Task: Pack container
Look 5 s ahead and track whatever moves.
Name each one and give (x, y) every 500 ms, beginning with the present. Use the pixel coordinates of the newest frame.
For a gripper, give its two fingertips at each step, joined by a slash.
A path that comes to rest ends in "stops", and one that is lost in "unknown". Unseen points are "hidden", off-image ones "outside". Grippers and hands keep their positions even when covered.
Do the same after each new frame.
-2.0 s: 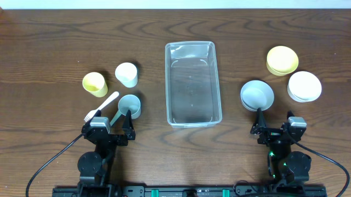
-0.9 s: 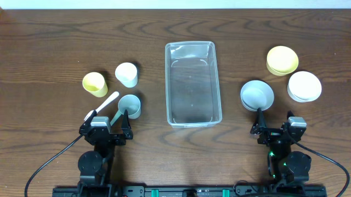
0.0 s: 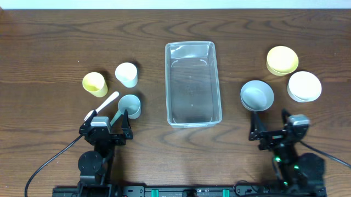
light blue bowl: (257, 96) (257, 96) (257, 96) (257, 96) (257, 96) (257, 96) (256, 93) (255, 90) (242, 70) (201, 57) (188, 63)
robot's right gripper: (254, 112)/(283, 110) (258, 90)/(291, 86) (262, 93)/(291, 102) (260, 94)/(284, 107) (258, 100)/(271, 108) (260, 101)/(270, 107) (270, 107)/(272, 109) (269, 106)/(269, 106) (258, 71)/(258, 71) (209, 53)/(209, 53) (203, 62)/(203, 62)

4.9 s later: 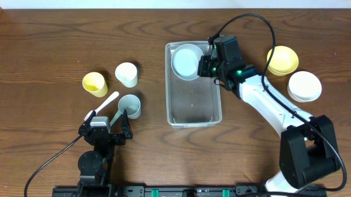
light blue bowl: (188, 62) (188, 66) (189, 70) (191, 71) stops
white bowl: (304, 86) (304, 86) (304, 86) (304, 86) (304, 86) (304, 86) (304, 86) (304, 86) (303, 87) (301, 87) (289, 63)
robot's right gripper: (202, 62)/(202, 62) (204, 70)/(204, 70) (201, 69)/(203, 70) (201, 70)/(203, 70) (212, 50)/(222, 50) (283, 67)/(294, 74) (303, 100)/(310, 109) (313, 98)/(317, 105) (307, 105)/(308, 107) (305, 106)/(305, 106) (292, 70)/(292, 70)

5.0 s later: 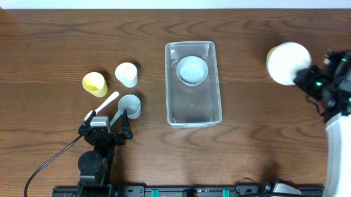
white bowl: (289, 63) (221, 65) (188, 63) (192, 64) (192, 69) stops
yellow bowl: (282, 61) (282, 61) (282, 61) (282, 61) (282, 61) (282, 61) (282, 61) (282, 61) (279, 64) (268, 63) (242, 43)
robot's right gripper: (292, 70)/(292, 70) (216, 62)/(216, 62) (199, 60)/(199, 60) (207, 64)/(207, 64) (203, 63)/(210, 64) (234, 50)/(245, 53) (292, 68)/(300, 74) (283, 72)/(290, 77) (285, 75)/(288, 78) (285, 77)/(285, 77) (262, 44)/(262, 44)

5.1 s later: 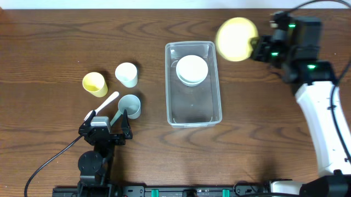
yellow bowl: (237, 39) (196, 53) (192, 63) (191, 68) stops
robot's left gripper: (96, 111)/(124, 111) (96, 111)/(124, 111) (96, 111)/(124, 111) (96, 111)/(124, 111) (96, 111)/(124, 111) (95, 111)/(124, 111) (97, 110)/(125, 111) (104, 105)/(132, 106) (112, 110)/(139, 106) (123, 105)/(145, 103) (132, 103)/(152, 104)
robot's right gripper: (248, 42)/(248, 42) (212, 54)/(212, 54) (207, 62)/(211, 63) (205, 65)/(216, 66) (290, 45)/(309, 54) (291, 59)/(317, 75) stops

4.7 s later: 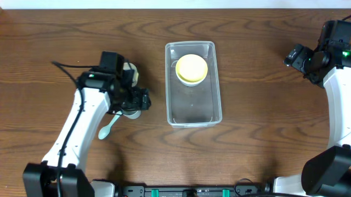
grey-blue cup: (129, 106) (129, 106) (129, 106) (128, 105) (126, 103) (167, 86) hidden hidden hidden hidden (179, 91)
robot's left gripper: (129, 104)/(150, 103) (131, 104)/(150, 105) (138, 107)/(144, 108) (139, 111)/(139, 111) (142, 94)/(142, 94) (179, 87)/(180, 87) (190, 85)/(191, 85) (187, 91)/(188, 92) (184, 92)/(188, 95) (182, 92)/(188, 95) (146, 57)/(157, 60)

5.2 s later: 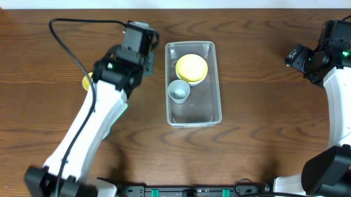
white cup: hidden hidden (127, 74) hidden hidden hidden hidden hidden hidden (203, 97) (203, 97)
robot's left gripper: (129, 53)/(141, 55) (133, 64)/(145, 66) (130, 73)/(140, 74) (136, 75)/(137, 75) (134, 74)/(135, 74) (164, 68)/(165, 68) (205, 97)/(206, 97) (214, 97)/(215, 97) (208, 94)/(214, 99) (178, 65)/(189, 70) (94, 63)/(106, 61)

